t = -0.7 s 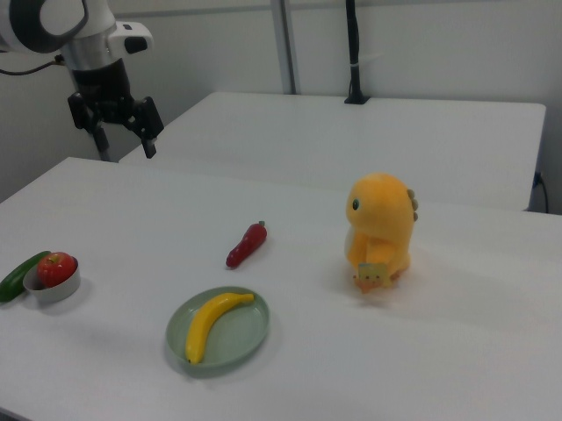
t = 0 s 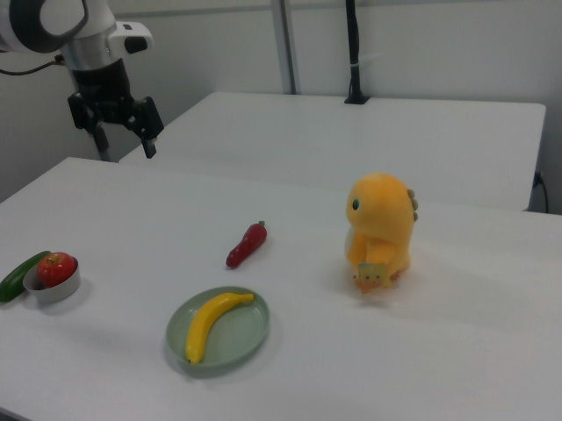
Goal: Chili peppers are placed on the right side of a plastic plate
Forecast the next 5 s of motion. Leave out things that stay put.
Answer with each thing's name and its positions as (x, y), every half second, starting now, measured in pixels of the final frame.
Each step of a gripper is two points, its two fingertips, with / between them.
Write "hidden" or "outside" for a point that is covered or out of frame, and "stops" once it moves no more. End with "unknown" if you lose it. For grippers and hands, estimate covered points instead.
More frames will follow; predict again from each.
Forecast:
red chili pepper: (248, 245) (248, 245) (248, 245) (248, 245) (248, 245) (248, 245) (248, 245) (248, 245) (248, 244) (251, 233) (254, 223)
gripper: (151, 156)/(109, 150) (151, 156)/(109, 151) (152, 160)/(109, 154) (182, 153)/(142, 148) (247, 189)/(211, 182) (264, 226)/(230, 218) (262, 238)/(229, 231) (266, 242)/(234, 236) (258, 246)/(240, 242) (256, 246)/(244, 242) (263, 226)/(251, 222)

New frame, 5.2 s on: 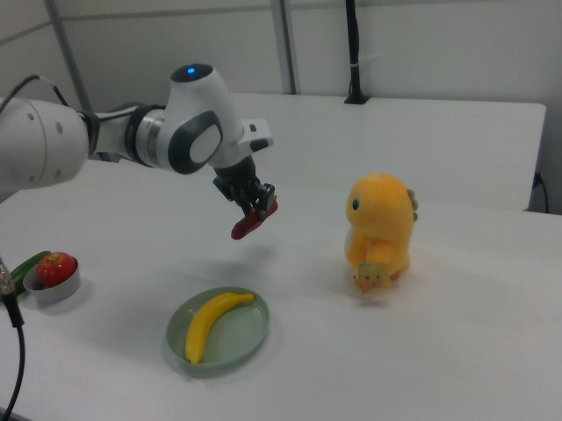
red chili pepper: (256, 218) (272, 257) (288, 295) (286, 327) (281, 341) (277, 353) (273, 362) stops
gripper: (265, 219)/(253, 216) (273, 241)/(258, 238) (300, 290)/(283, 287) (302, 327)/(284, 323) (288, 353)/(270, 348) (291, 357)/(264, 349) (300, 338)/(260, 328) (298, 248)/(256, 231) (243, 178)/(210, 159) (182, 152)/(151, 134) (138, 147)/(105, 131)

